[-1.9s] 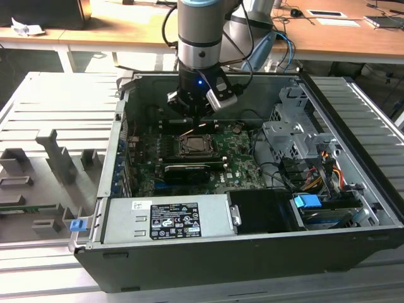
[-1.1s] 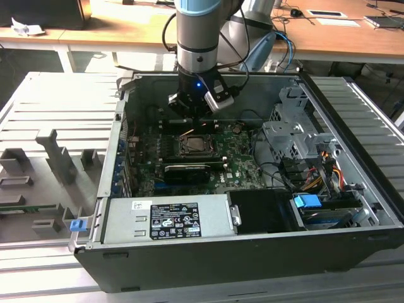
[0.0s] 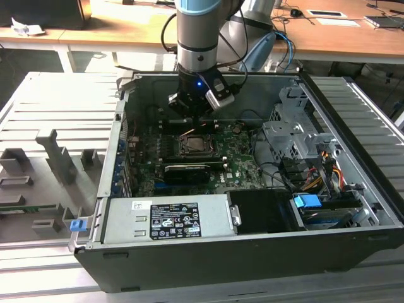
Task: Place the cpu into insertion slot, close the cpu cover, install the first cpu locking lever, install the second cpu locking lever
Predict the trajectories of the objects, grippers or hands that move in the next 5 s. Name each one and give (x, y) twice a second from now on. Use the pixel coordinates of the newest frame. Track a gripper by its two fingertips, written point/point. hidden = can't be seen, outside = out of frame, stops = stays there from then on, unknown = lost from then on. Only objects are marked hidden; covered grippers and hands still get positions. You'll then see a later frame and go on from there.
gripper: (195, 128)/(194, 128) (195, 129)/(195, 129) (198, 129)/(198, 129) (199, 130)/(198, 130) (201, 132)/(201, 133) (201, 133)/(201, 133) (201, 133)/(201, 133) (201, 134)/(201, 134) (201, 135)/(201, 135) (201, 132)/(201, 132) (202, 131)/(201, 131)

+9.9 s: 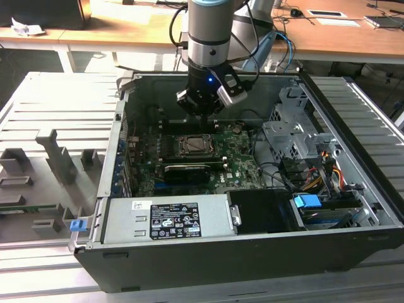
gripper: (203, 127)/(203, 127) (204, 129)/(203, 129) (203, 130)/(203, 130) (203, 133)/(203, 133) (204, 137)/(204, 137) (204, 137)/(204, 137) (205, 140)/(204, 140) (205, 143)/(205, 143) (204, 143)/(203, 143) (202, 149)/(202, 149) (190, 151)/(190, 151)

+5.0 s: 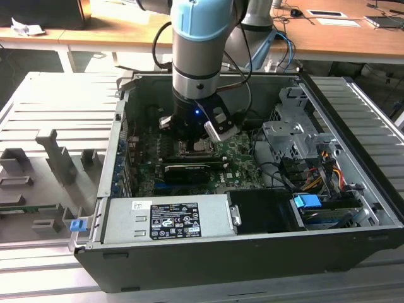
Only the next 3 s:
gripper: (190, 151)/(190, 151) (188, 154)/(188, 154) (187, 153)/(187, 153) (181, 154)/(181, 154) (180, 156)/(180, 156) stops

